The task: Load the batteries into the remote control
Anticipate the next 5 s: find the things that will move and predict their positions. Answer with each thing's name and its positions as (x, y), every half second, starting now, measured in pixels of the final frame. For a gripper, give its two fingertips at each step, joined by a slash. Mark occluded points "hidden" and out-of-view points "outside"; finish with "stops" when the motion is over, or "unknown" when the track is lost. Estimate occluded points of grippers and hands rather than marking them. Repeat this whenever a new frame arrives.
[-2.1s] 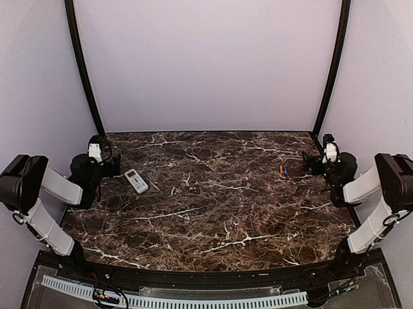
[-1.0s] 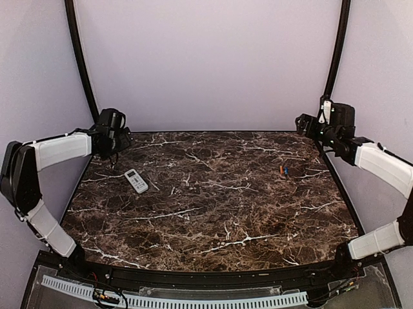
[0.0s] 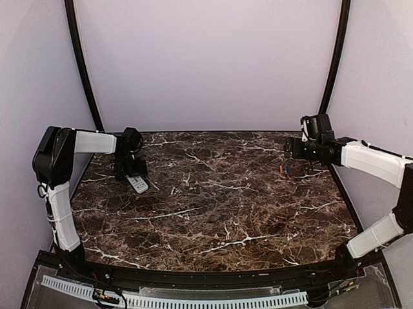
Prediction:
white remote control: (136, 181) (133, 183) (136, 167) (156, 116) (170, 120) (178, 123) (191, 139) (212, 223) (215, 229) stops
robot's left gripper: (125, 179)/(144, 176) (128, 178)/(139, 176) (130, 169)/(141, 165) (153, 93)/(160, 95) (173, 98)/(175, 108) (175, 100)/(176, 111) (143, 96)/(154, 111) (129, 108)/(148, 119) (132, 115)/(152, 129) (139, 134)/(157, 151) (157, 174)/(170, 196)
robot's right gripper: (285, 147)/(308, 149) (289, 145)/(312, 147) (279, 140)/(300, 139) (219, 115)/(222, 99) (167, 148)/(166, 127) (163, 146)/(162, 135) (188, 154)/(193, 141) (224, 232)/(224, 220) (225, 240)/(223, 216) (219, 216)/(227, 189) (248, 213)/(262, 205)

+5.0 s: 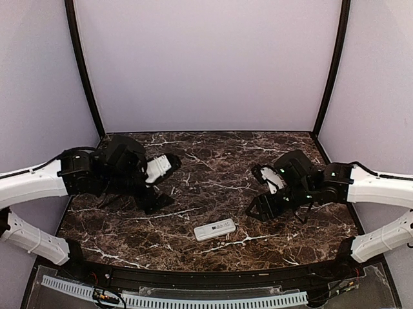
white remote control: (215, 229) (215, 229) (212, 230) (205, 233) (201, 233) (201, 221) (205, 179) (209, 165) (208, 164) (213, 166) (213, 162)
white battery cover: (223, 226) (223, 226) (220, 227) (214, 230) (210, 231) (211, 218) (212, 173) (217, 159) (215, 157) (221, 159) (220, 154)
robot's left gripper: (161, 179)/(173, 203) (185, 223)/(186, 250) (185, 224)/(184, 250) (189, 223)/(189, 247) (193, 227)/(193, 240) (191, 224)/(193, 236) (195, 170)/(201, 185) (196, 160)/(203, 175) (197, 159)/(204, 176) (200, 155)/(206, 184) (209, 172)/(211, 185)
robot's right gripper: (247, 211)/(260, 205) (234, 215)/(250, 214) (221, 224)/(232, 225) (211, 227)/(222, 228) (214, 220)/(228, 221) (222, 211)/(237, 213) (218, 168)/(235, 168) (209, 158)/(217, 158) (211, 157)/(214, 157) (223, 159)/(224, 156) (221, 160)/(221, 155)

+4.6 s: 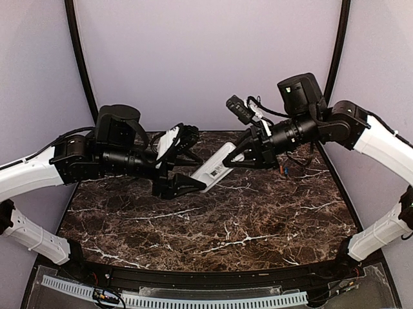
white remote control: (215, 167) (212, 160) (209, 152) (202, 140) (201, 139) (200, 140) (199, 141) (195, 146) (191, 156) (189, 166) (190, 171)
white battery cover: (223, 160) (220, 152) (216, 144) (210, 131) (208, 130) (207, 131) (206, 132) (201, 138) (205, 168) (239, 225) (259, 237)
robot's left gripper: (202, 163)/(205, 186) (209, 175)/(210, 183) (206, 170)/(208, 176) (203, 155)/(206, 159) (203, 156)/(206, 160) (203, 156)/(207, 159) (201, 157)/(204, 161) (198, 161)/(202, 164) (188, 174)/(192, 177) (185, 180)/(189, 183) (184, 184)/(188, 187)
robot's right gripper: (224, 162)/(224, 158) (221, 160)/(220, 154) (225, 163)/(229, 133) (216, 170)/(223, 125) (202, 161)/(211, 118) (203, 157)/(212, 122) (202, 147)/(208, 126) (203, 143)/(207, 130) (197, 160)/(199, 150) (197, 193)/(198, 184) (203, 188)/(205, 166)

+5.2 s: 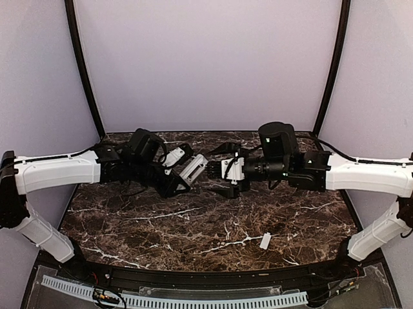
white remote control: (190, 173) (190, 183) (188, 185) (187, 187) (188, 189) (196, 203) (215, 224) (214, 229) stops
robot's left gripper: (186, 186)/(189, 190) (186, 194)/(189, 197) (185, 198)/(187, 201) (184, 199)/(186, 202) (186, 199)/(188, 202) (180, 184)/(193, 199) (165, 171)/(181, 185) (161, 169)/(178, 183) (161, 168)/(178, 183) (157, 168)/(175, 179) (155, 168)/(174, 179)
robot's right gripper: (208, 189)/(206, 156) (201, 187)/(191, 163) (199, 181)/(191, 169) (199, 183)/(191, 171) (199, 183)/(192, 172) (211, 204)/(205, 190) (228, 236)/(227, 223) (223, 237)/(223, 221) (213, 224)/(215, 197) (270, 134)/(280, 133) (279, 161)/(284, 160)

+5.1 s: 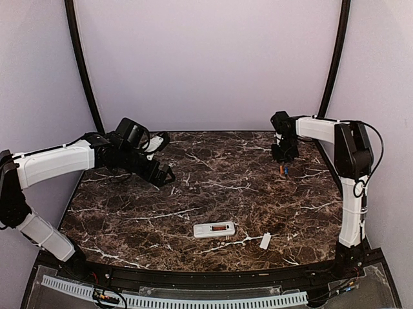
orange battery: (281, 170) (281, 170) (281, 170) (272, 171) (229, 188) (216, 223) (217, 227) stops
robot's left gripper: (156, 169)/(174, 179) (156, 169)/(174, 179) (156, 169)/(175, 179) (154, 168)/(173, 177) (148, 165)/(168, 171) stops
robot's right gripper: (280, 162)/(284, 161) (279, 168)/(283, 168) (279, 170)/(281, 169) (274, 172)/(275, 171) (218, 208)/(218, 207) (218, 224)/(218, 223) (217, 228)/(217, 227) (216, 227)/(216, 223) (216, 227)/(214, 220) (217, 224)/(216, 216) (220, 229)/(219, 222)

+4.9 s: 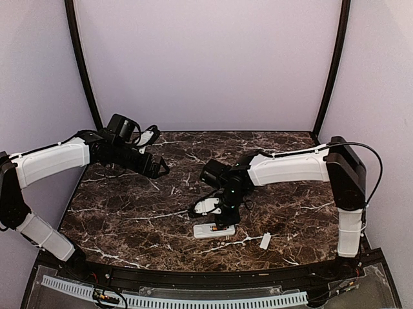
blue battery: hidden hidden hidden hidden (286, 171) (286, 171) (286, 171) (284, 167) (261, 156) (244, 145) (235, 132)
robot's left gripper: (150, 165)/(169, 171) (150, 165)/(169, 171) (150, 165)/(169, 171) (150, 165)/(169, 171) (150, 165)/(169, 171) (150, 165)/(169, 171) (150, 165)/(169, 171) (148, 161)/(167, 168) (153, 149)/(168, 153) (193, 169)/(207, 179) (219, 151)/(229, 166)
robot's right gripper: (219, 228)/(218, 221) (217, 225)/(217, 221) (218, 225)/(218, 220) (215, 198)/(218, 187) (287, 158)/(297, 159) (286, 170)/(291, 170) (286, 170)/(287, 170) (281, 162)/(282, 162) (256, 149)/(257, 149) (240, 145)/(240, 146) (232, 128)/(233, 128)

